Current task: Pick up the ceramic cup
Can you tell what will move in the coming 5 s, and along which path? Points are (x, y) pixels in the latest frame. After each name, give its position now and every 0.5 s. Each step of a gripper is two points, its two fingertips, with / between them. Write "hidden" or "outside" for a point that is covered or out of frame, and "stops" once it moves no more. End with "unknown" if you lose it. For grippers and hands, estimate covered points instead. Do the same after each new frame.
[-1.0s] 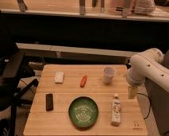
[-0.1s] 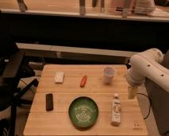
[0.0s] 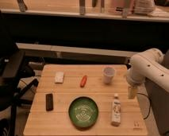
robot's right gripper: (130, 98)/(125, 79) (130, 98)/(125, 79) (130, 98)/(125, 79) (127, 92)/(121, 75) (125, 90)/(117, 72) (121, 88)/(113, 72) (119, 88)/(110, 72) (117, 88)/(108, 73) (115, 88)/(106, 74) (114, 87)/(105, 74) (112, 85)/(107, 77)

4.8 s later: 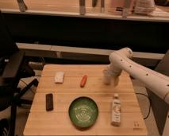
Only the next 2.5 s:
robot's right gripper: (113, 86)/(105, 75) (111, 82)/(109, 79) (110, 79)/(109, 78) (110, 78)/(109, 77) (110, 78)/(109, 76) (110, 77)/(109, 76)

